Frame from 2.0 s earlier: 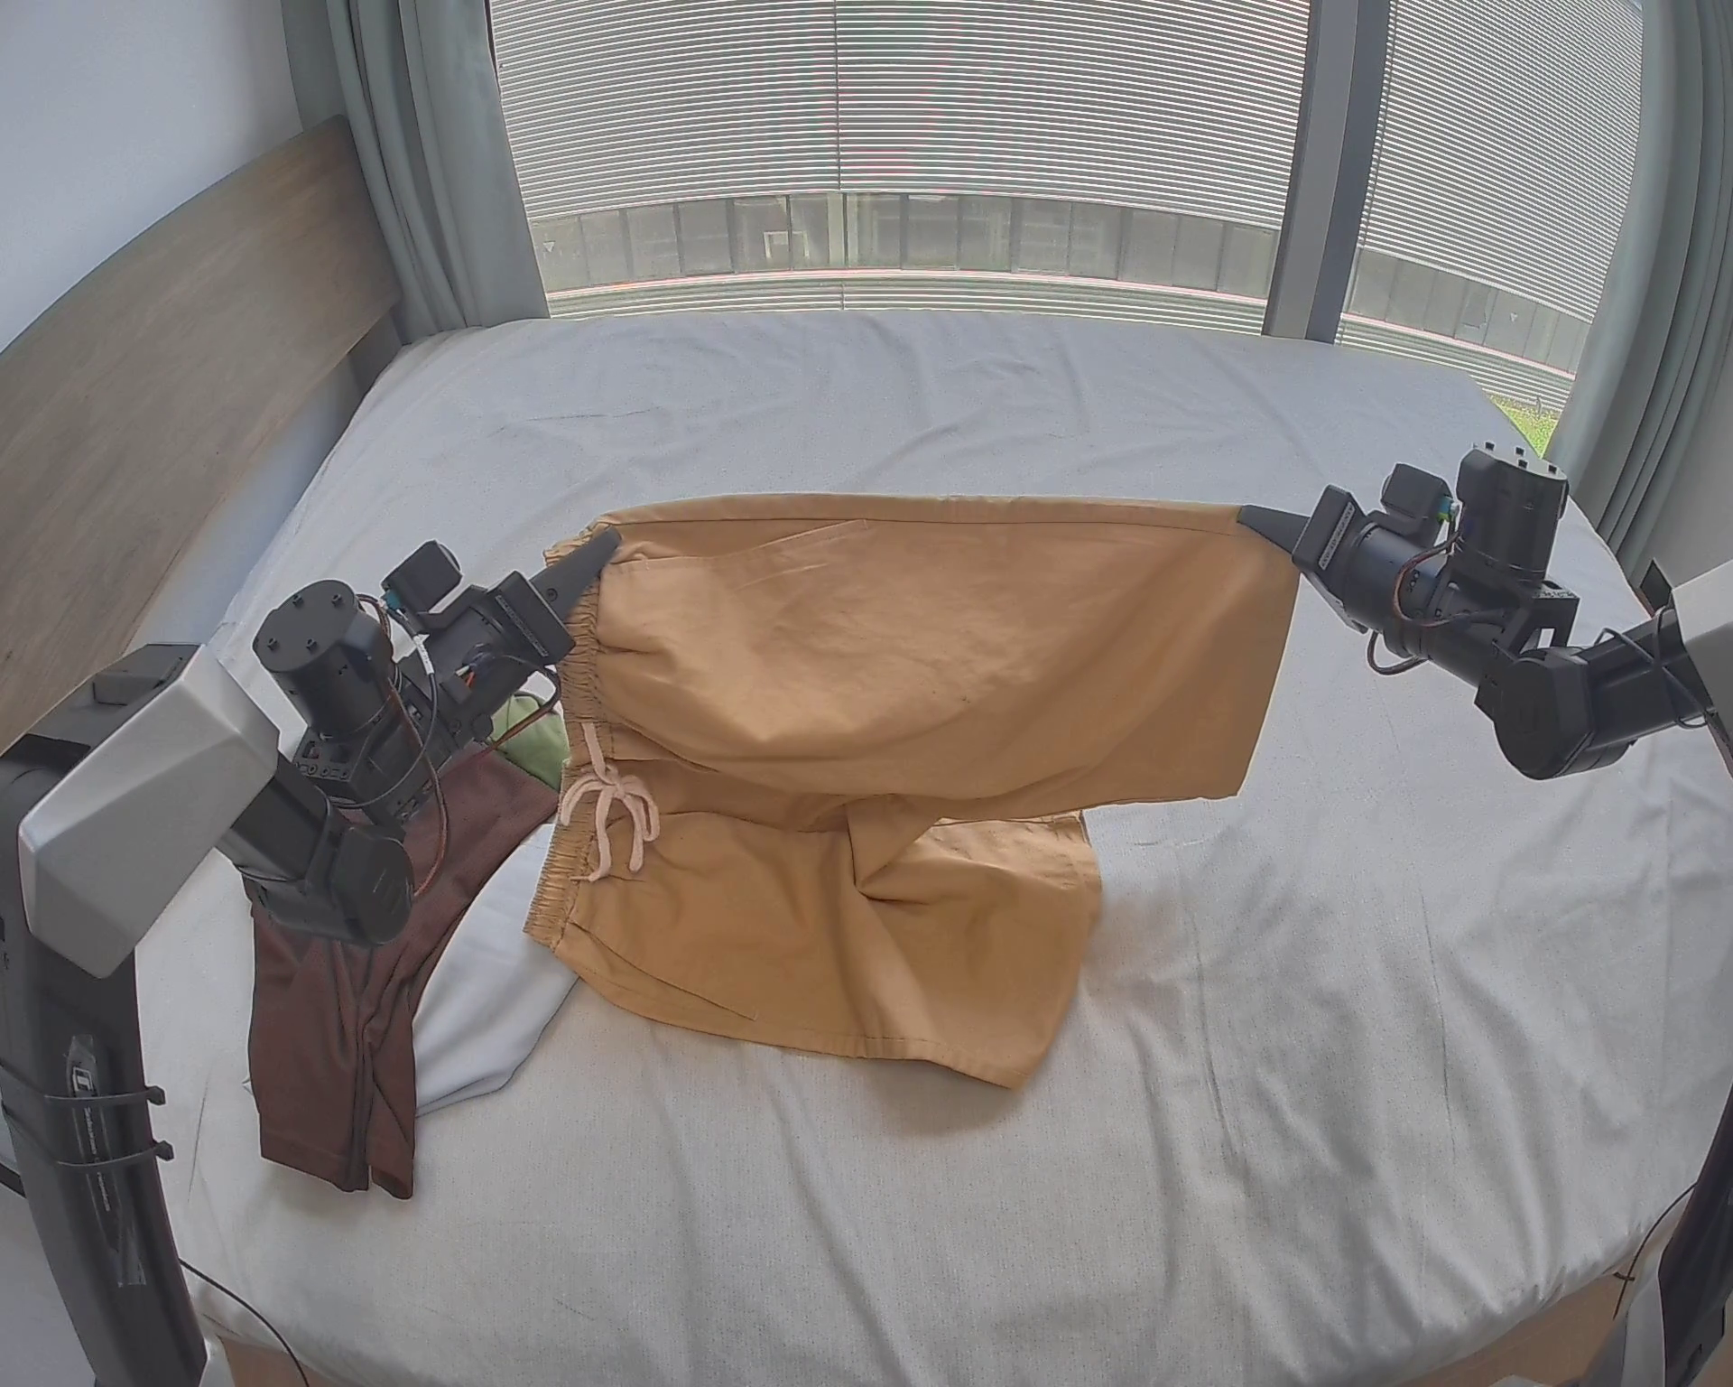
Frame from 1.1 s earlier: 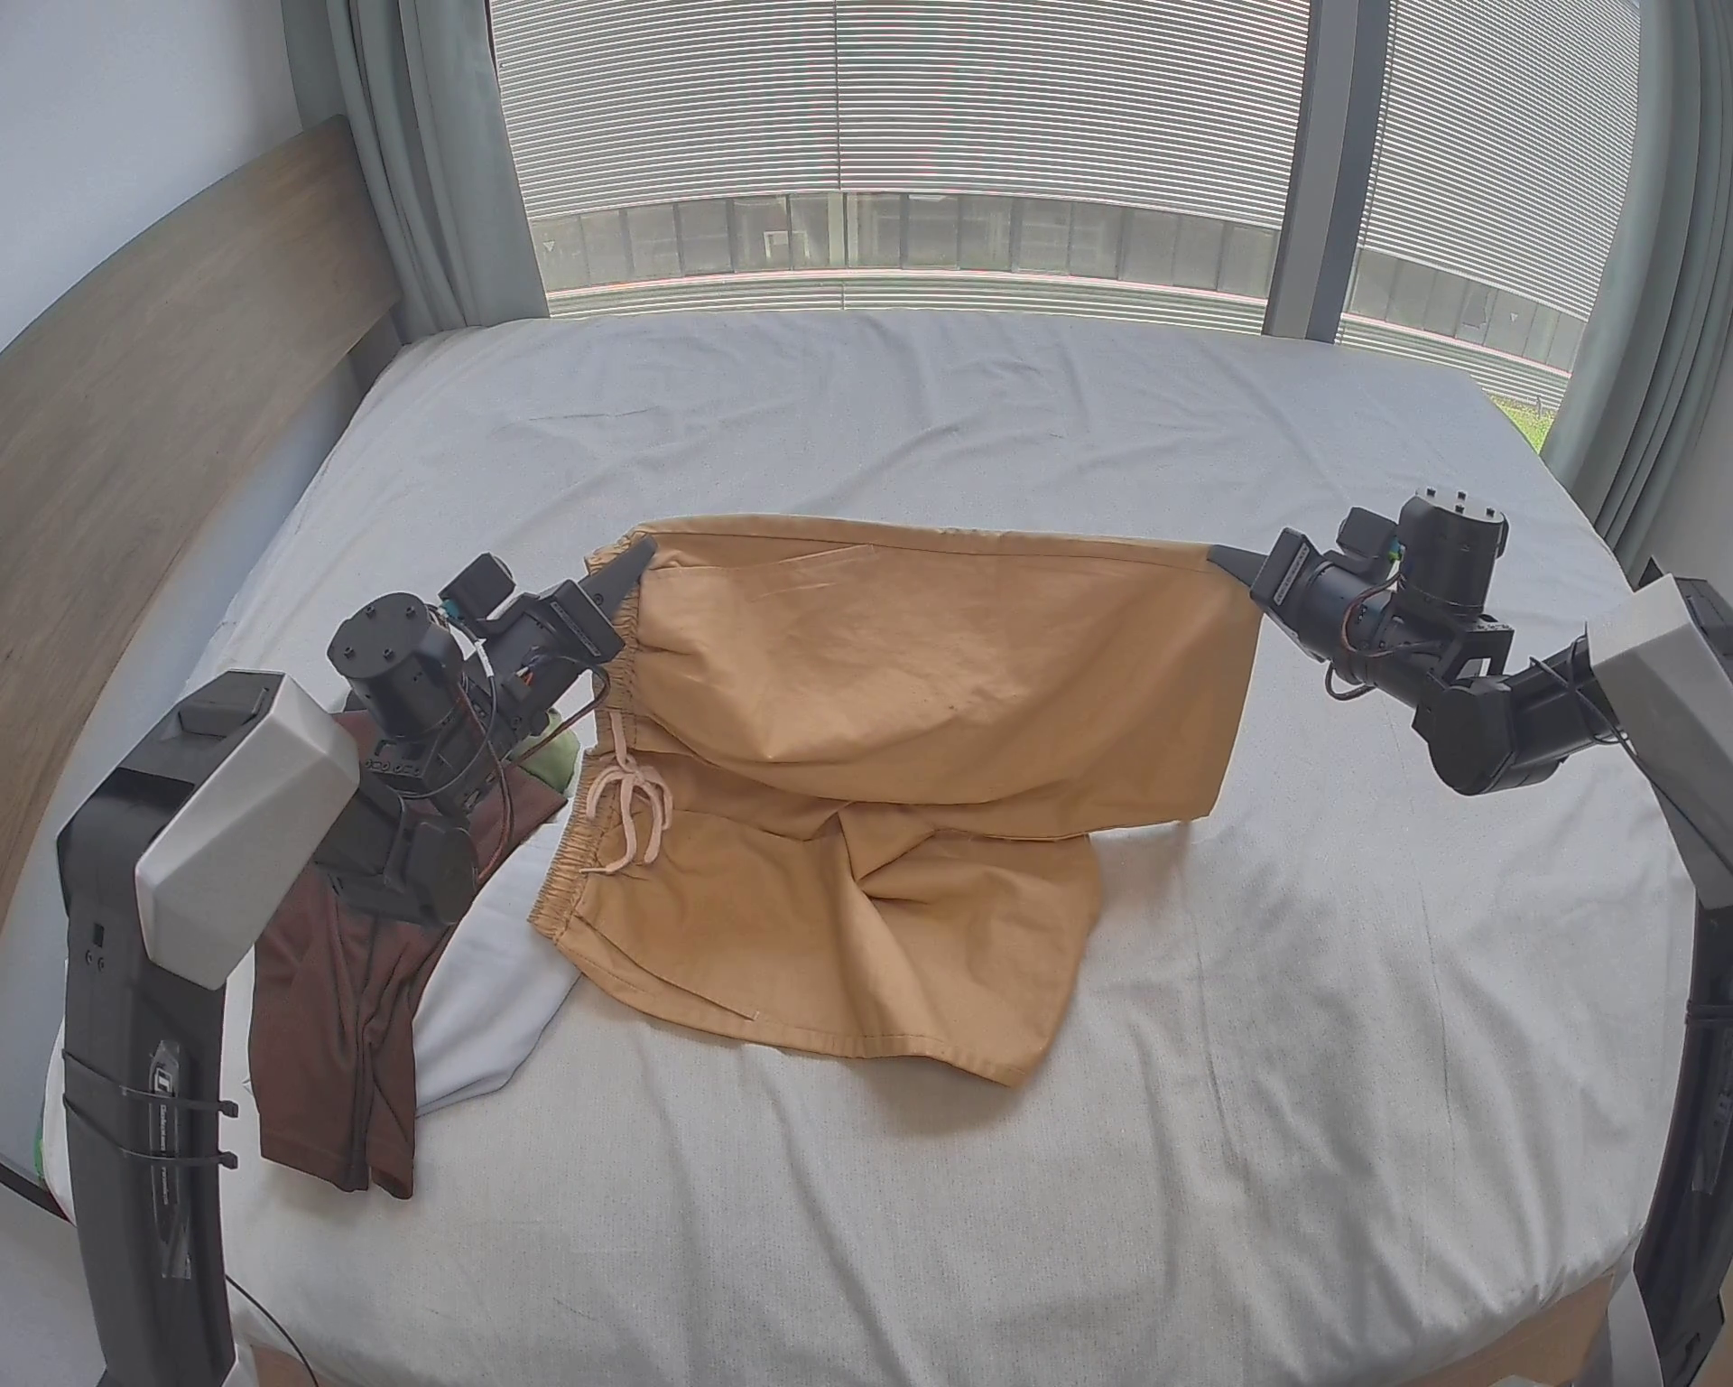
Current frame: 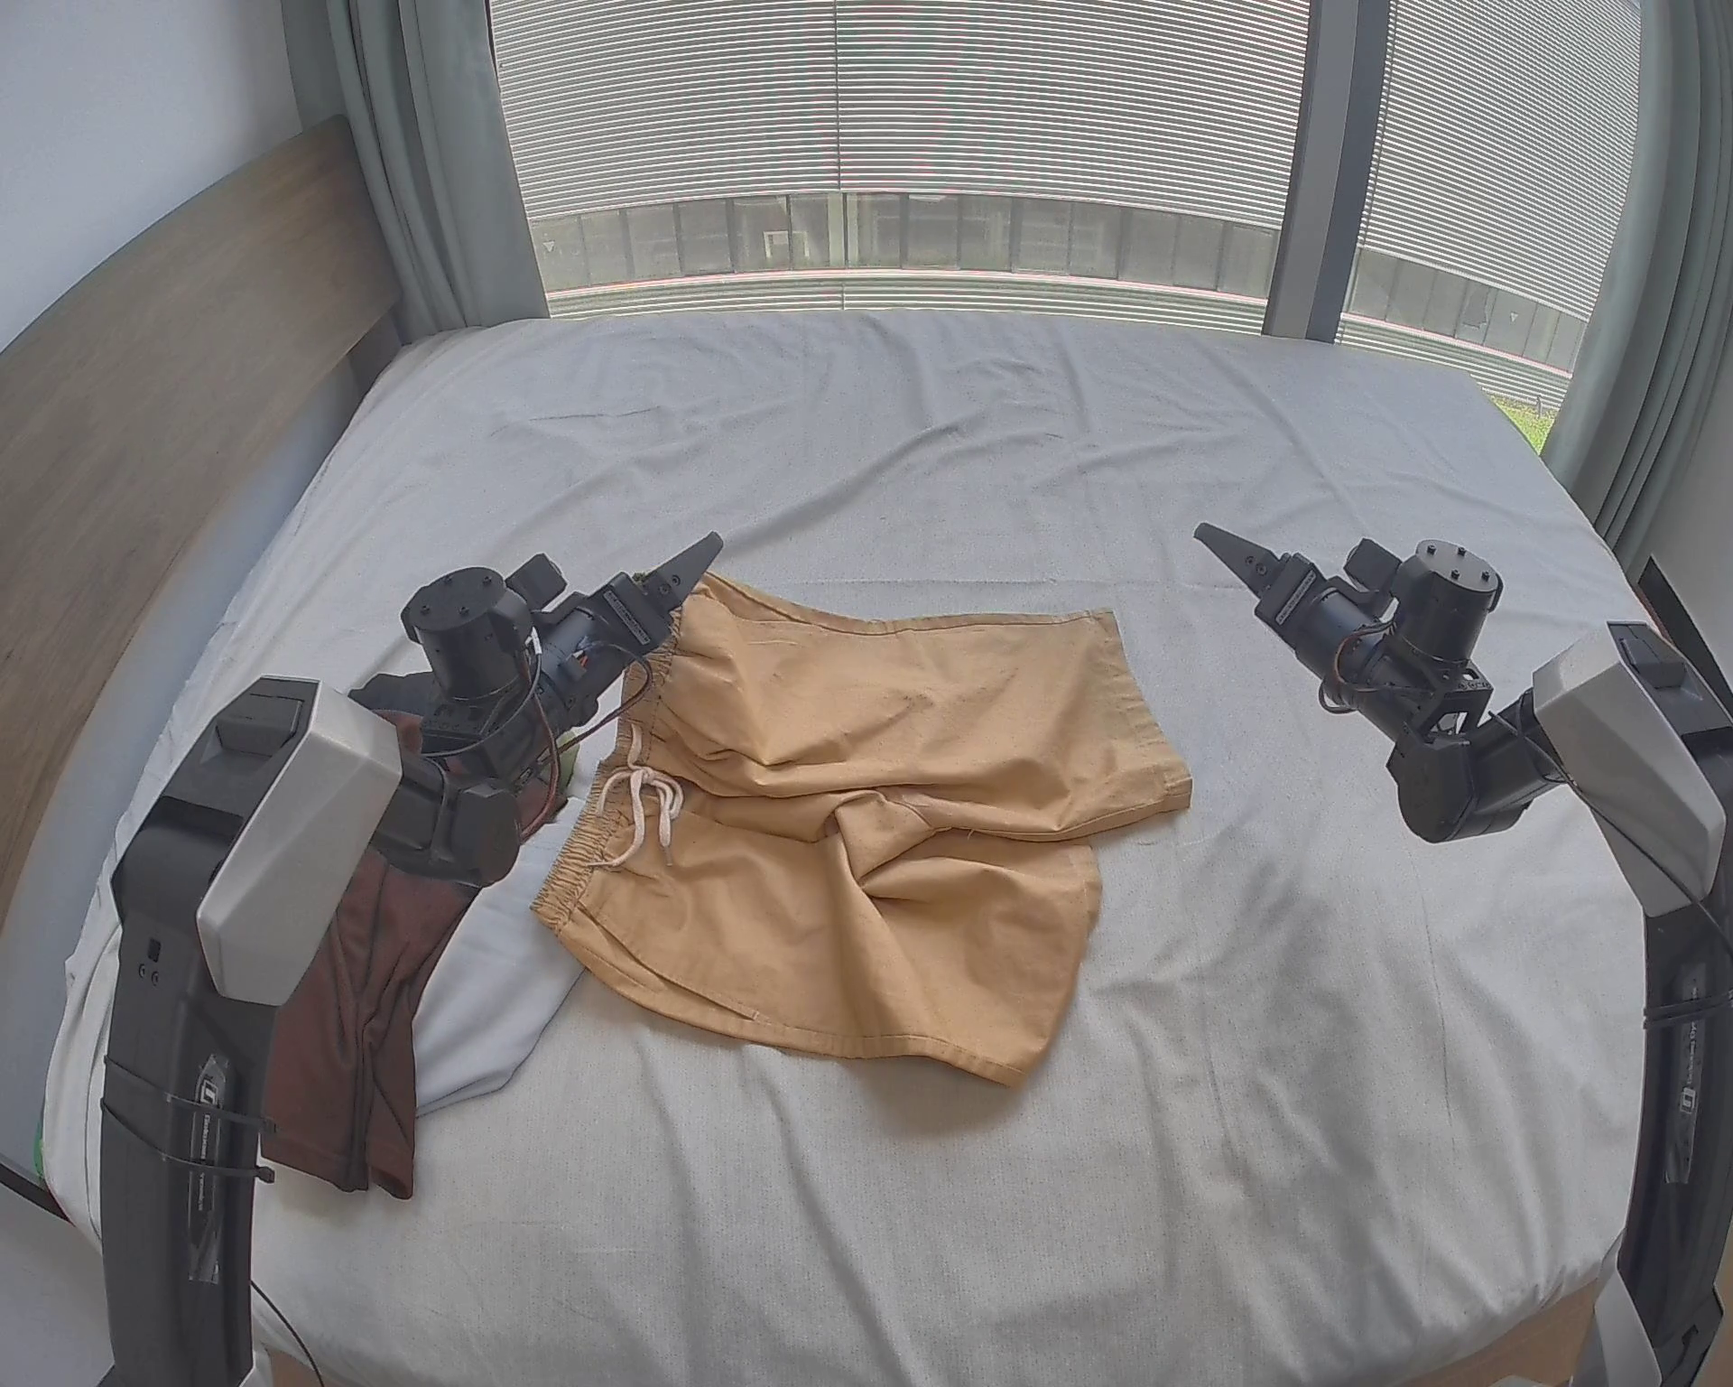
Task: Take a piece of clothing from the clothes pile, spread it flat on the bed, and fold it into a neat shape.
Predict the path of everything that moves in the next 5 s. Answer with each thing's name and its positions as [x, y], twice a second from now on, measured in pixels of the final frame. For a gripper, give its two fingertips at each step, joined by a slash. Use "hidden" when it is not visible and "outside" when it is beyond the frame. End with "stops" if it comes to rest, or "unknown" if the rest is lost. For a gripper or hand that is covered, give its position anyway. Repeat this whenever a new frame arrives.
tan drawstring shorts: [869, 818] [871, 825] [872, 826] [872, 826] [872, 826] [873, 827] [876, 830] [883, 833] [898, 839] stops
robot's left gripper: [645, 584]/[712, 542] [591, 588]/[665, 546] [594, 681]/[669, 648] [590, 743]/[664, 721] [598, 747]/[673, 726] [597, 750]/[672, 729] [598, 754]/[673, 733] stops
robot's right gripper: [1205, 526]/[1256, 577] [1204, 575]/[1257, 625] [1175, 707]/[1236, 750] [1097, 853]/[1167, 886] [1063, 867]/[1133, 898] [1046, 870]/[1116, 900] [1075, 910]/[1079, 911] [1123, 912]/[1127, 913] [1181, 906]/[1185, 908] [1171, 882]/[1220, 899] [1135, 894]/[1209, 918]

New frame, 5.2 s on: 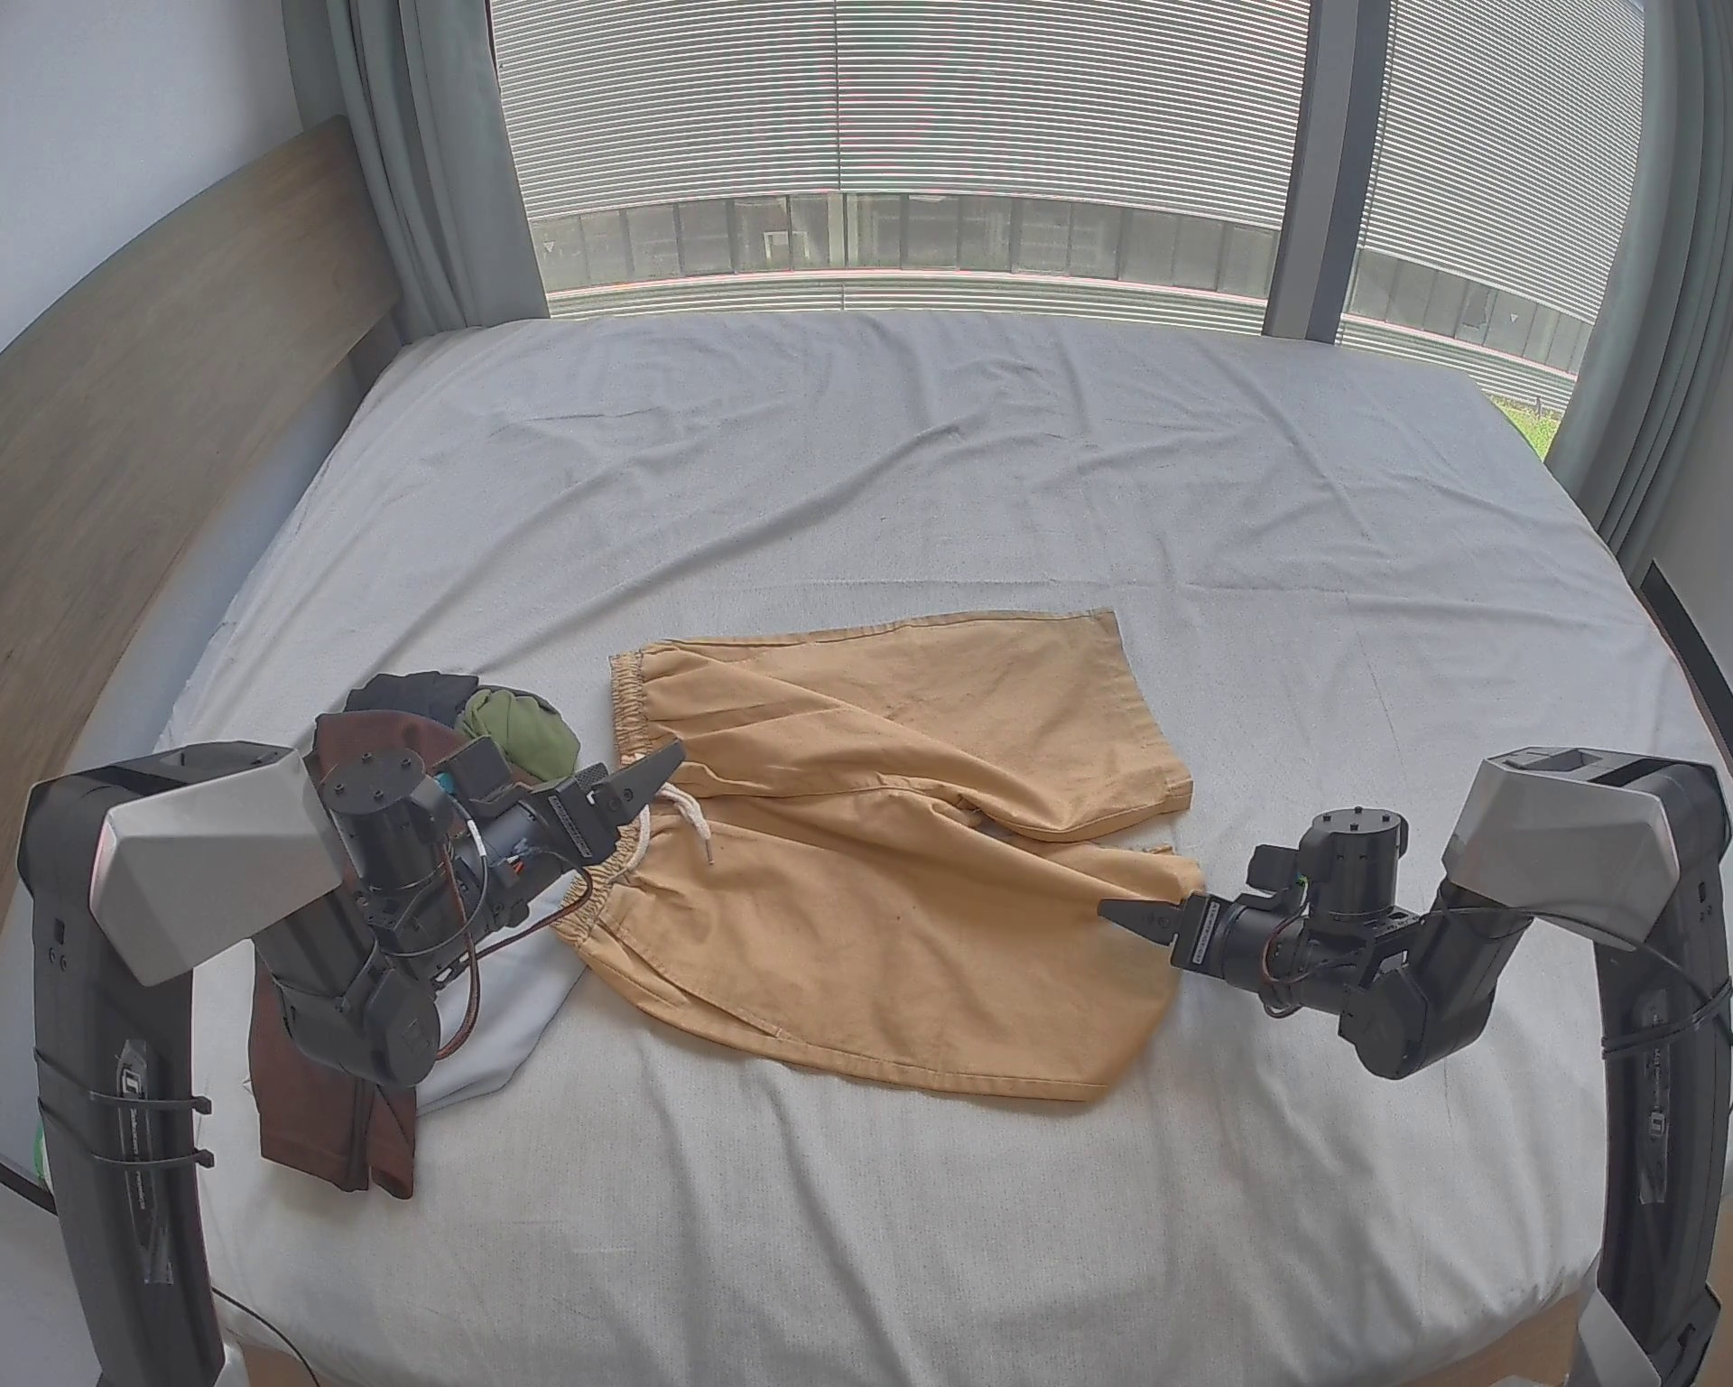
robot's right gripper: [1106, 900]/[1178, 922] [1083, 956]/[1152, 969] [1104, 956]/[1169, 969] [1122, 911]/[1185, 928] [1069, 944]/[1134, 952] [1074, 961]/[1138, 964] [1110, 940]/[1168, 947] [1153, 1006]/[1216, 1001] [1105, 1043]/[1167, 1022] [1143, 1048]/[1146, 1047] [1166, 1084]/[1170, 1083]

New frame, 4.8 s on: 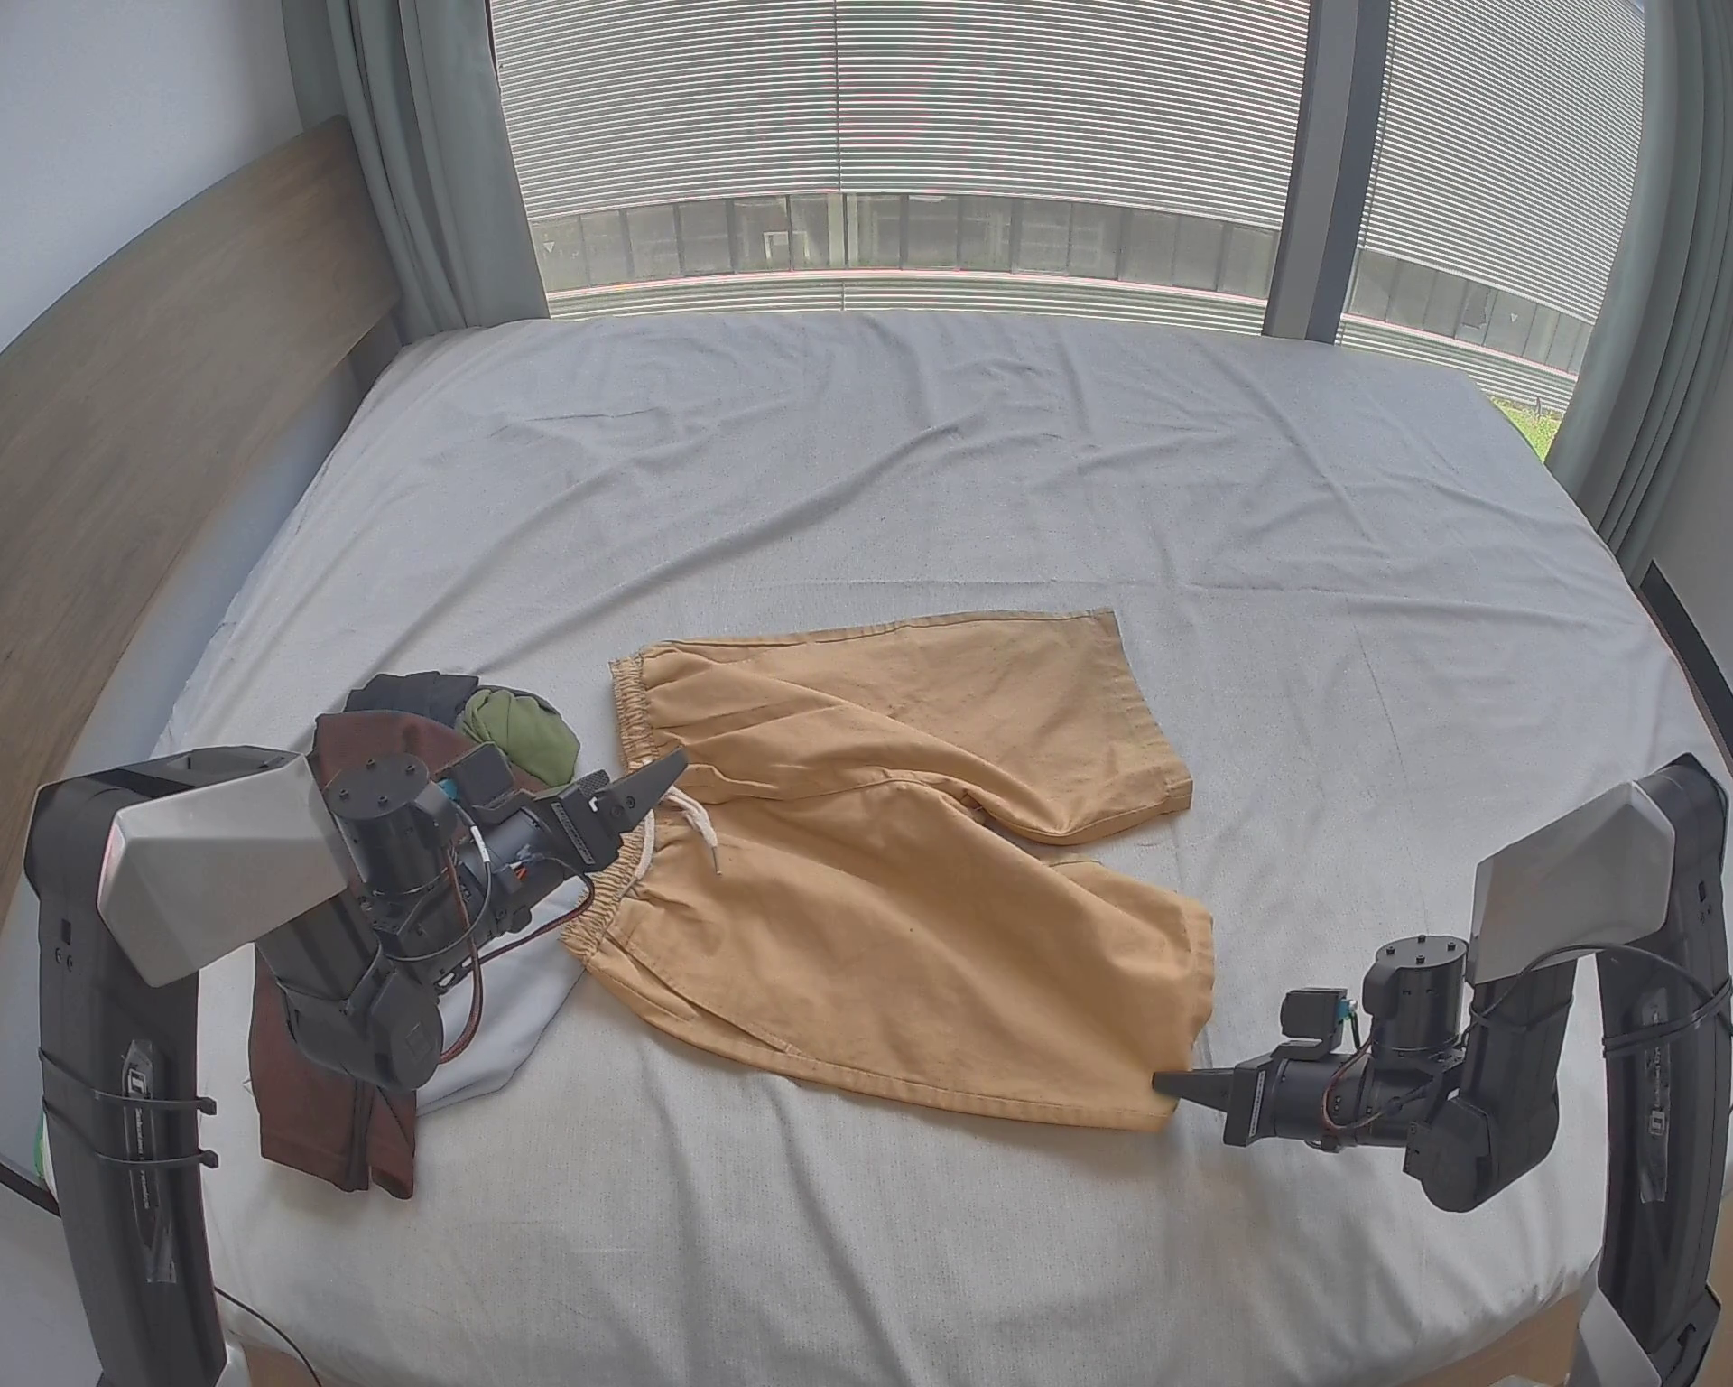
robot's left gripper: [604, 774]/[679, 755] [602, 773]/[677, 755] [601, 772]/[676, 753] [600, 771]/[675, 752] [599, 770]/[674, 751] [599, 770]/[674, 751] [597, 770]/[672, 751] [584, 771]/[658, 750] [569, 792]/[643, 769] [529, 858]/[602, 837] [526, 927]/[598, 904]
robot's right gripper: [1158, 1071]/[1161, 1070] [1160, 1092]/[1170, 1090] [1161, 957]/[1216, 981] [1148, 859]/[1199, 910] [1150, 864]/[1177, 895] [1172, 842]/[1174, 845] [1192, 808]/[1195, 811] [1209, 793]/[1211, 796] [1211, 771]/[1235, 794] [1234, 736]/[1289, 790] [1230, 743]/[1288, 792]

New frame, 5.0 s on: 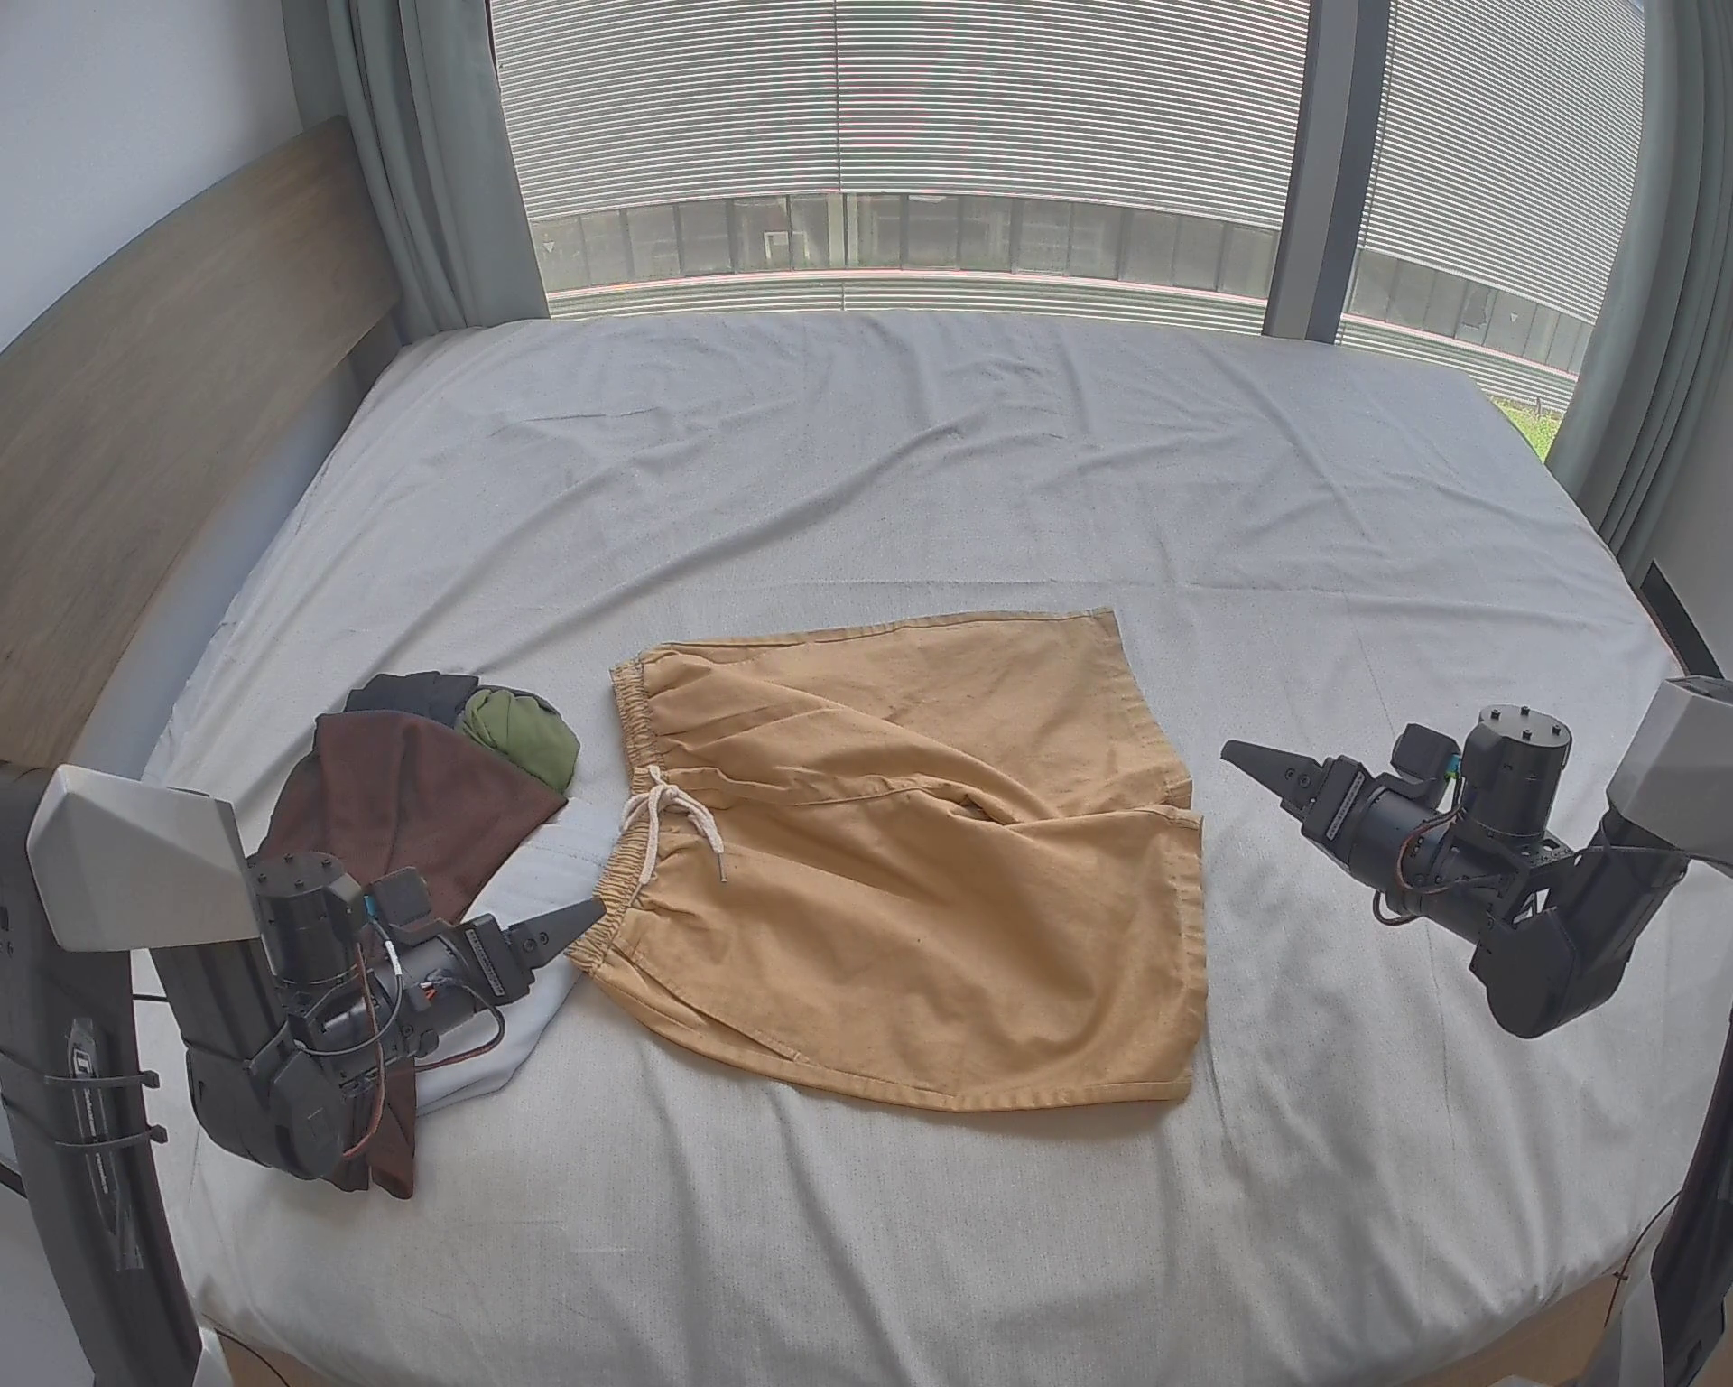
robot's left gripper: [526, 927]/[598, 904] [537, 960]/[609, 937] [550, 965]/[621, 943] [565, 956]/[636, 936] [596, 939]/[603, 937] stops
robot's right gripper: [1230, 743]/[1288, 792] [1223, 755]/[1281, 803] [1218, 758]/[1276, 806] [1214, 759]/[1273, 806] [1213, 767]/[1272, 811] [1171, 949]/[1247, 966] [1140, 1052]/[1213, 1060] [1110, 1066]/[1184, 1073] [1096, 1069]/[1170, 1083] [1111, 1033]/[1181, 1057] [1130, 1027]/[1192, 1050]

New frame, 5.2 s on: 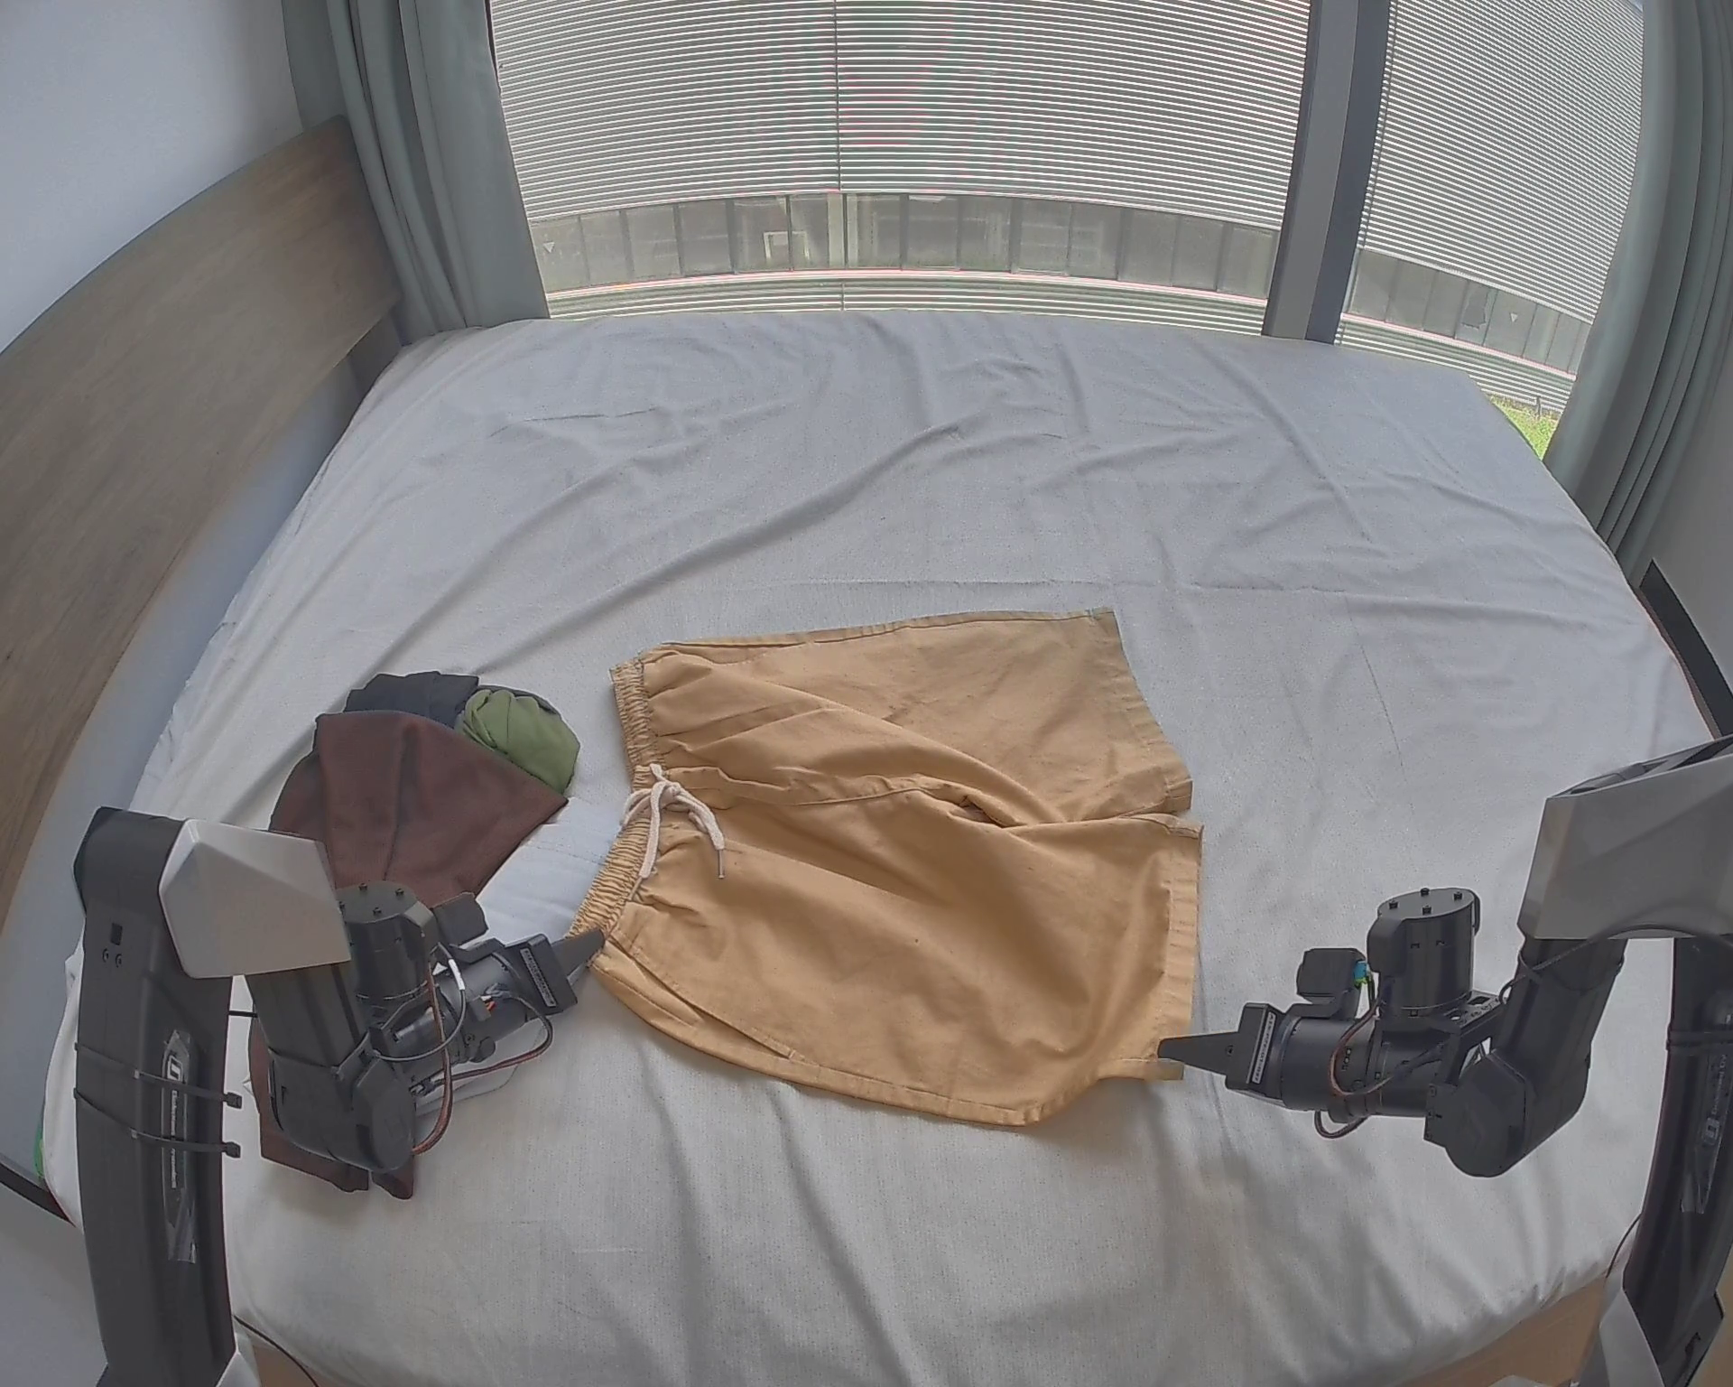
tan drawstring shorts: [910, 859] [912, 861] [915, 864] [915, 864] [915, 864] [914, 864] [913, 865] [915, 871] [915, 889] [915, 908] [919, 928]
robot's left gripper: [592, 934]/[597, 933] [592, 938]/[598, 936] [595, 950]/[601, 949] [597, 952]/[603, 951] [596, 949]/[602, 948] [593, 946]/[599, 946] [593, 947]/[599, 946] [591, 963]/[597, 961] [585, 988]/[591, 987] [569, 1023]/[575, 1022] [571, 1075]/[577, 1076]
robot's right gripper: [1162, 1039]/[1175, 1044] [1179, 1044]/[1182, 1046] [1213, 1071]/[1216, 1072] [1200, 1064]/[1232, 1073] [1148, 1082]/[1231, 1097] [1117, 1102]/[1205, 1114] [1163, 1105]/[1168, 1106] [1200, 1090]/[1206, 1090] [1233, 1098]/[1238, 1099] [1247, 1116]/[1252, 1117] [1259, 1136]/[1264, 1136]

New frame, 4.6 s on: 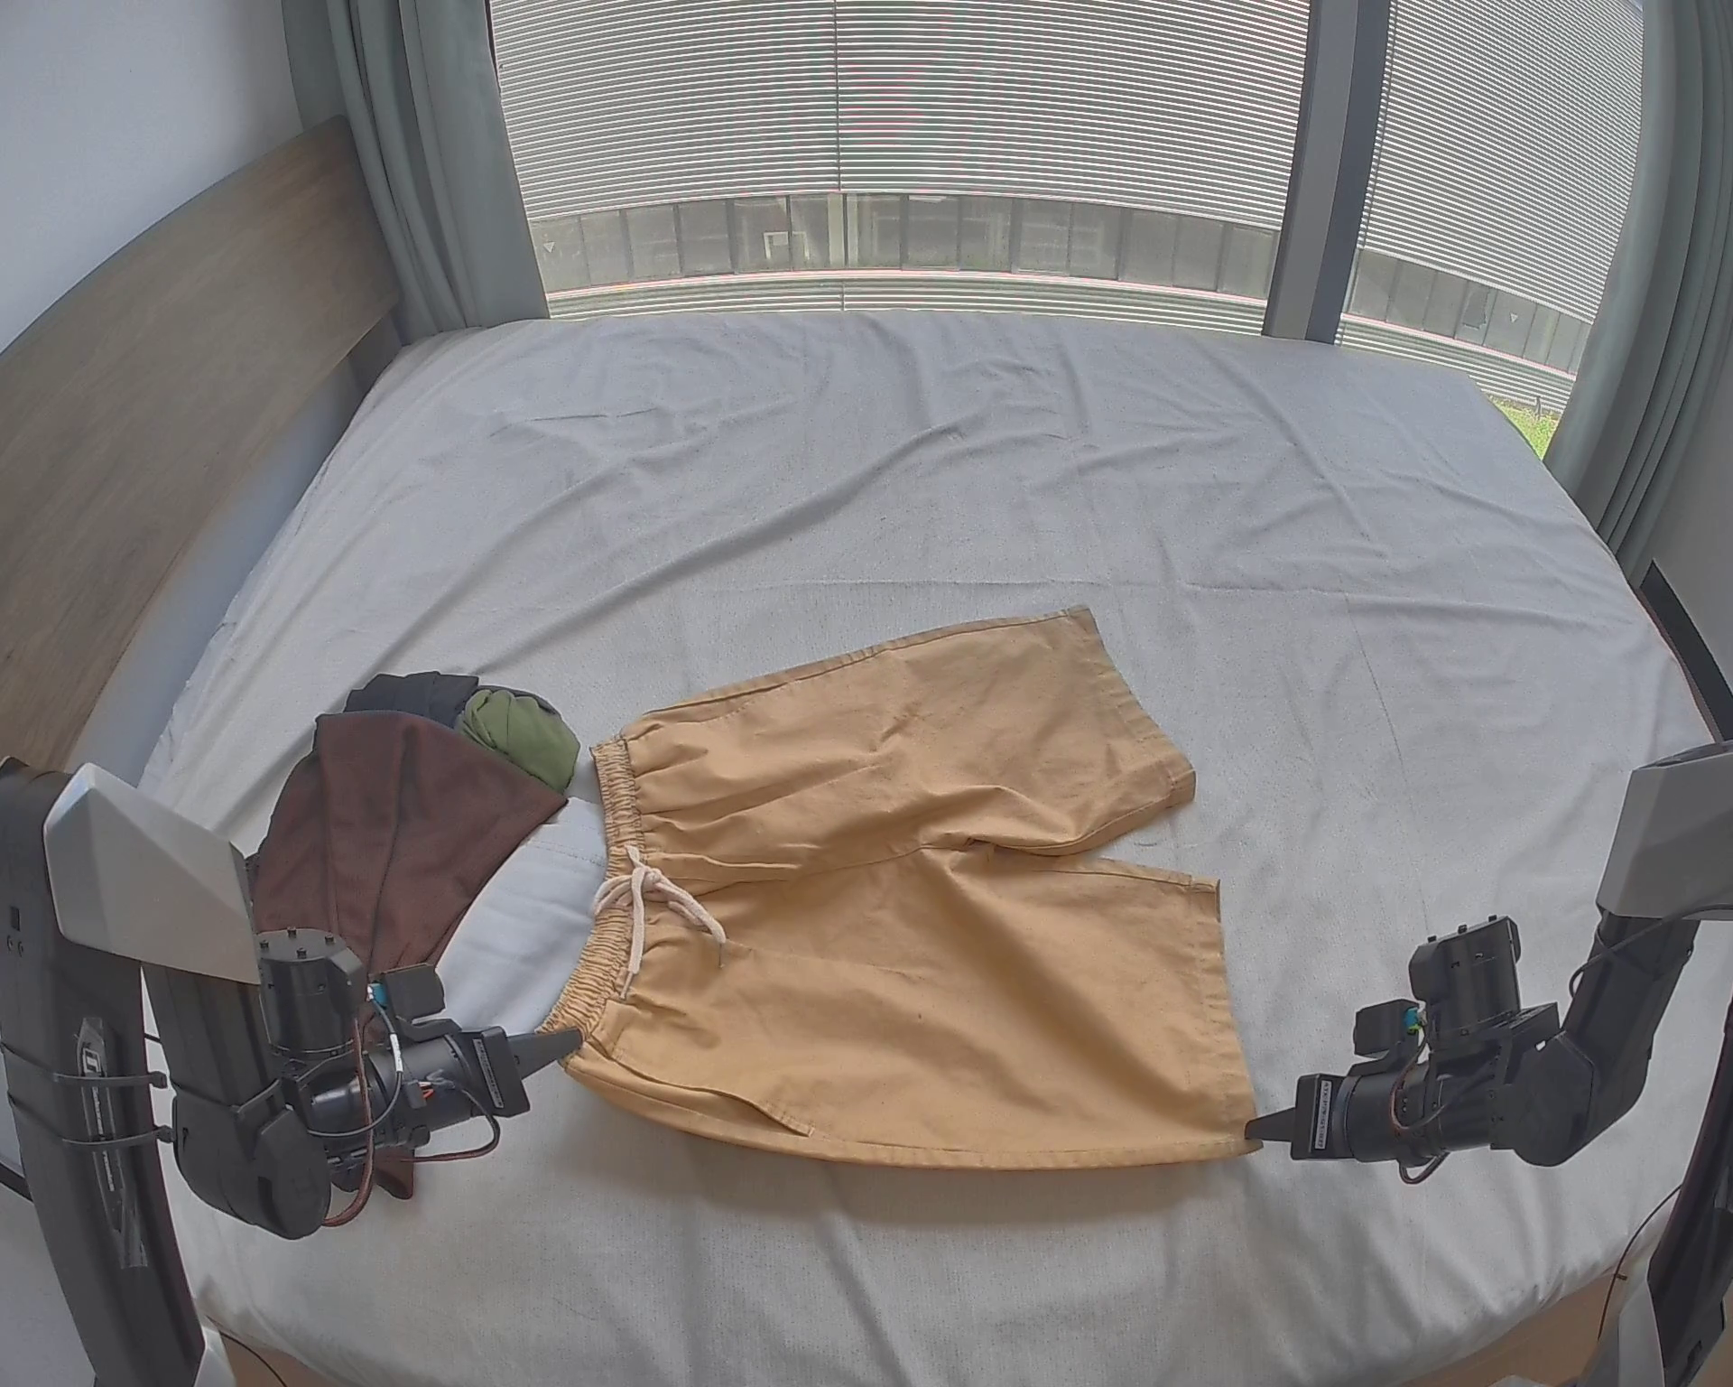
robot's left gripper: [568, 1032]/[574, 1032] [572, 1081]/[578, 1081] [564, 1023]/[570, 1024] [556, 918]/[561, 917] stops
robot's right gripper: [1249, 1121]/[1255, 1122] [1259, 1134]/[1265, 1134] [1262, 1050]/[1267, 1051] [1260, 945]/[1265, 946] [1245, 1036]/[1250, 1037] [1164, 1117]/[1262, 1128] [1107, 1127]/[1205, 1151] [1076, 1151]/[1177, 1186] [1068, 1138]/[1166, 1176] [1087, 1109]/[1181, 1152] [1102, 1082]/[1191, 1134]

